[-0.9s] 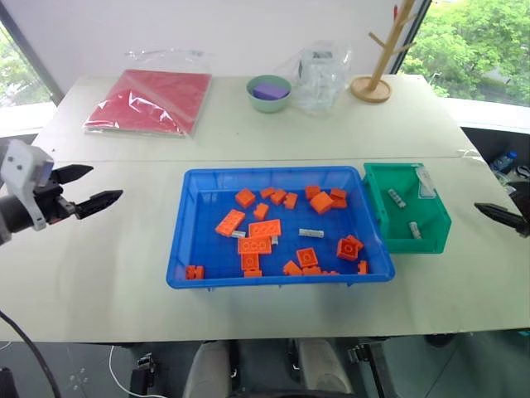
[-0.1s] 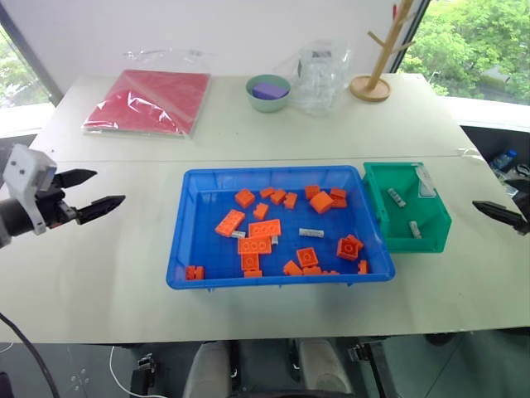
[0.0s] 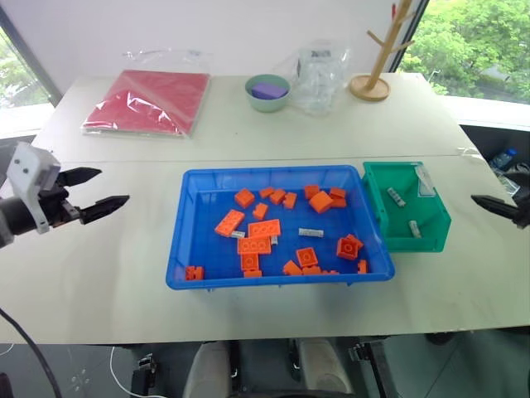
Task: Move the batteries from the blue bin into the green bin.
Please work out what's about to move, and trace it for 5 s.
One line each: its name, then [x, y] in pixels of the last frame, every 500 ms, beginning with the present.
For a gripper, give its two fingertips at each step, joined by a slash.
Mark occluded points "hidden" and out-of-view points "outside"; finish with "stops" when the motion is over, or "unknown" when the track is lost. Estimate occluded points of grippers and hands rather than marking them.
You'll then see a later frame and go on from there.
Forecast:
white battery: [235, 234] [234, 234] [233, 233] [231, 233] [226, 232] [221, 231] [221, 231] [220, 231] [263, 219] [334, 199] [391, 202]
white battery: [274, 235] [273, 235] [272, 235] hidden hidden [282, 232] stops
long orange brick: [230, 222] [229, 222] [228, 222] [226, 222] [220, 219] [213, 216] [213, 216] [212, 216] [213, 215] stops
left gripper: [102, 171]/[130, 197] [130, 183]/[151, 214] [157, 194]/[173, 231] [176, 201]/[187, 240] [177, 197]/[189, 236] [178, 192]/[191, 233] [182, 194]/[194, 234] [182, 198]/[191, 238] [187, 198]/[195, 238] [195, 197]/[203, 238] [203, 194]/[211, 235]
right gripper: [503, 174]/[470, 196] [399, 181]/[383, 209] [294, 188]/[296, 223] [227, 197]/[239, 234] [226, 206]/[236, 233] [224, 215]/[233, 232] [218, 205]/[218, 227] [225, 210]/[217, 237] [271, 206]/[262, 228] [340, 192]/[331, 205] [402, 185]/[388, 192]

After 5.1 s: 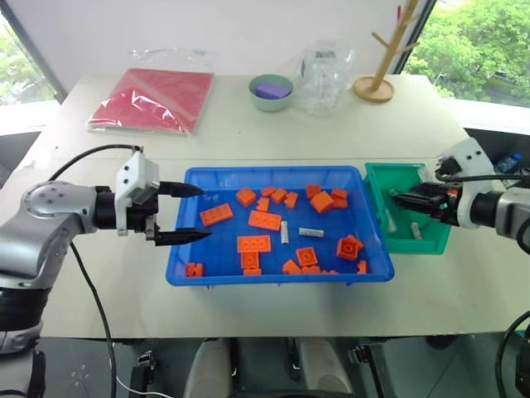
white battery: [285, 232] [285, 232] [285, 232] [287, 231] [365, 189] [393, 226] [403, 230] hidden hidden [391, 229] [393, 230]
white battery: [311, 233] [311, 233] hidden hidden [317, 235] [311, 232] [313, 233] [313, 233] [312, 225] [417, 188] [402, 210]
left gripper: [205, 192]/[212, 233] [207, 192]/[214, 233] [205, 193]/[214, 234] [207, 192]/[214, 232] [215, 192]/[222, 233] [227, 190]/[231, 231] [227, 190]/[233, 231] [224, 191]/[233, 231] [224, 189]/[232, 231] [217, 191]/[225, 230] [185, 169]/[197, 204]
right gripper: [408, 189]/[390, 197] [308, 171]/[291, 192] [287, 220]/[273, 241] [286, 226]/[281, 234] [364, 185]/[357, 192] [415, 187]/[393, 196] [352, 180]/[344, 199] [310, 221]/[312, 242] [306, 221]/[305, 230] [416, 180]/[407, 187] [447, 200]/[431, 226]

